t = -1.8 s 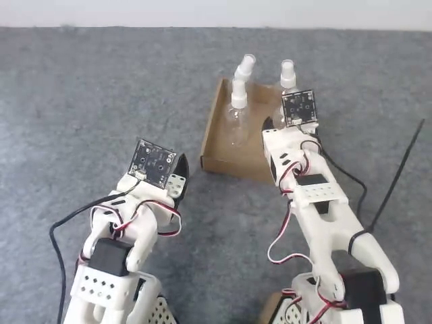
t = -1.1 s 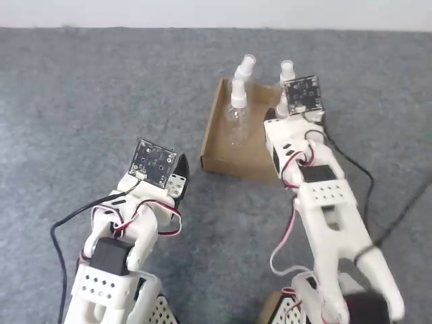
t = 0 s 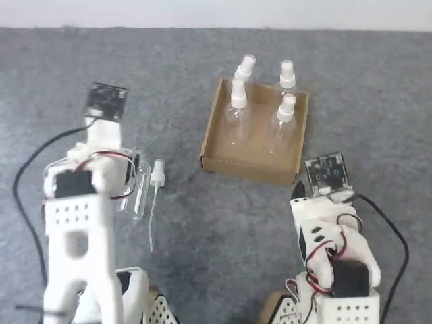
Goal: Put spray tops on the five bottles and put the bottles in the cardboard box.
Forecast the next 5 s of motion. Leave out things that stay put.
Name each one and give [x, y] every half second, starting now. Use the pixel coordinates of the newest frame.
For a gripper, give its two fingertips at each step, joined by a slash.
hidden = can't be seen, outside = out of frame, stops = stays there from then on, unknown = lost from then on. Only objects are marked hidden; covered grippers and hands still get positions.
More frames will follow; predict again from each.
clear plastic bottle: [135, 186] [133, 184] [82, 176] [32, 168] hidden hidden hidden hidden hidden hidden [206, 281]
left gripper: [108, 153]/[137, 156] [114, 168]/[142, 171] [135, 161]/[159, 165] [129, 147]/[150, 151] [67, 145]/[90, 144] [43, 151]/[67, 149] [75, 171]/[101, 170] [108, 192]/[135, 191] [127, 204]/[156, 204] stops
right gripper: [300, 181]/[328, 176] [322, 183]/[347, 180] [360, 184]/[384, 186] [383, 181]/[406, 184] [365, 172]/[387, 172] [351, 172]/[373, 170] [343, 187]/[364, 185] [335, 202]/[356, 199] [332, 211]/[352, 208] stops

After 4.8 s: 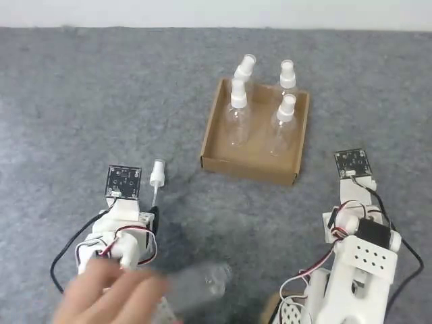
clear plastic bottle: [194, 286] [225, 274] [256, 263] [270, 260] [270, 258] [268, 254] [276, 247] [297, 240] [364, 230] [381, 188] [381, 174]
right gripper: [333, 211]/[354, 208] [331, 208]/[352, 206] [329, 206]/[351, 203] [294, 197]/[318, 191] [270, 248]/[272, 224] [272, 262]/[265, 238] [286, 257]/[279, 234] [311, 250]/[307, 227] [378, 241]/[377, 217] [391, 199]/[391, 176] [391, 185]/[391, 163]

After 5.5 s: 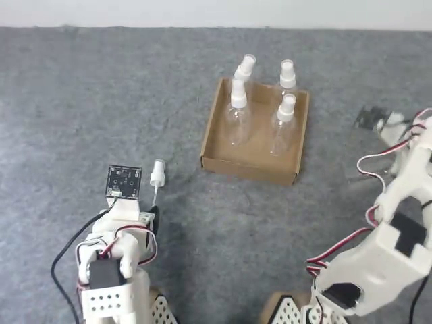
white spray top with tube: [156, 190] [156, 190] [156, 190] [156, 190] [156, 190] [156, 190] [156, 190] [151, 189] [146, 187] [146, 201] [146, 201]
left gripper: [127, 205]/[156, 205] [127, 205]/[156, 205] [127, 205]/[156, 205] [124, 191]/[152, 193] [122, 177]/[149, 181] [131, 166]/[156, 170] [150, 164]/[170, 166] [150, 163]/[166, 166] [149, 161]/[161, 163] [150, 174]/[162, 177] [150, 174]/[162, 177]
right gripper: [391, 180]/[391, 157] [365, 167]/[407, 161] [360, 163]/[403, 170] [369, 180]/[408, 180] [378, 196]/[413, 191] [385, 206]/[417, 198] [387, 207]/[419, 198] [389, 205]/[420, 198] [391, 202]/[421, 197] [386, 195]/[413, 190] [382, 183]/[406, 180]

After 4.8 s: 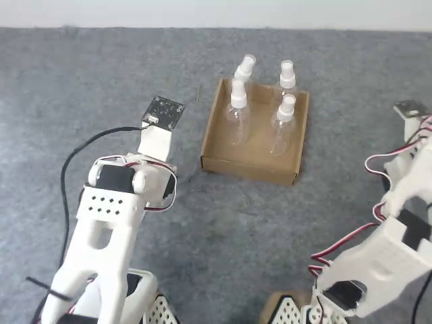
clear plastic bottle: hidden hidden [400, 152] hidden hidden [201, 200] [198, 205] [199, 202] [203, 189] [205, 180] [206, 178]
white spray top with tube: [146, 201] [146, 201] [144, 196] [137, 179] [115, 126] [131, 103] [161, 100] [167, 112] [178, 125] [190, 138] [196, 143]
left gripper: [150, 174]/[162, 177] [150, 174]/[162, 177] [147, 168]/[160, 171] [140, 146]/[155, 148] [103, 86]/[128, 85] [112, 60]/[143, 58] [148, 55]/[173, 54] [154, 71]/[178, 70] [165, 92]/[186, 92] [178, 109]/[200, 110] [185, 116]/[207, 118]
right gripper: [385, 185]/[409, 181] [377, 179]/[401, 178] [386, 149]/[411, 149] [338, 145]/[363, 137] [232, 170]/[258, 155] [184, 199]/[209, 177] [173, 210]/[199, 185] [175, 206]/[201, 182] [182, 187]/[208, 165] [182, 179]/[206, 148] [186, 174]/[209, 145]

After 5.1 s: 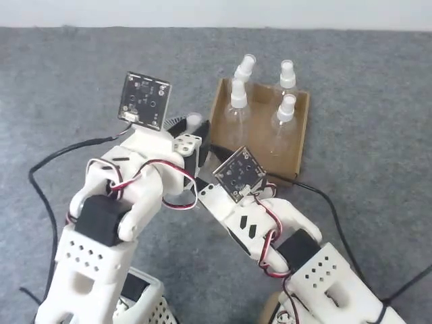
clear plastic bottle: [207, 178] [206, 176] [205, 178] [213, 161] [220, 146] [221, 145] [215, 155] [219, 161] [258, 127] [255, 131] [253, 135]
white spray top with tube: [196, 143] [200, 142] [198, 145] [209, 124] [218, 107] [221, 104] [214, 119] [225, 133] [265, 99] [258, 105] [254, 111]
left gripper: [186, 117]/[208, 119] [176, 101]/[205, 106] [177, 109]/[203, 113] [161, 133]/[192, 138] [153, 153]/[187, 161] [172, 159]/[208, 177] [182, 155]/[220, 182] [173, 152]/[215, 176] [175, 159]/[216, 178] stops
right gripper: [187, 173]/[209, 145] [184, 172]/[209, 143] [184, 175]/[209, 148] [193, 148]/[220, 128] [200, 125]/[231, 109] [202, 123]/[233, 106] [196, 139]/[226, 119] [201, 143]/[235, 125] [241, 108]/[273, 100] [238, 116]/[268, 108] [236, 123]/[265, 115]

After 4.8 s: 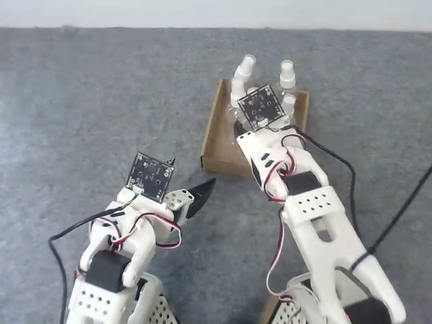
clear bottle with white spray top: [283, 126] [283, 126] [283, 126] [284, 126] [286, 130] [286, 132] [281, 134] stops
clear plastic bottle: [253, 134] [252, 136] [250, 142] [250, 142] [250, 145] stops
white spray top with tube: [254, 110] [253, 114] hidden hidden hidden [248, 134] stops
left gripper: [175, 159]/[216, 178] [175, 159]/[216, 178] [175, 159]/[216, 178] [175, 159]/[216, 178] [175, 159]/[216, 179] [165, 160]/[208, 175] [140, 169]/[183, 174] [133, 178]/[175, 179] [135, 186]/[176, 187] [136, 190]/[177, 191] [136, 190]/[178, 192]
right gripper: [236, 121]/[265, 113] [237, 127]/[265, 118] [236, 136]/[263, 126] [236, 136]/[265, 125] [239, 130]/[283, 112] [249, 139]/[300, 120] [290, 162]/[317, 155] [306, 180]/[319, 177] [301, 207]/[315, 202] [299, 221]/[313, 216] [300, 223]/[313, 218]

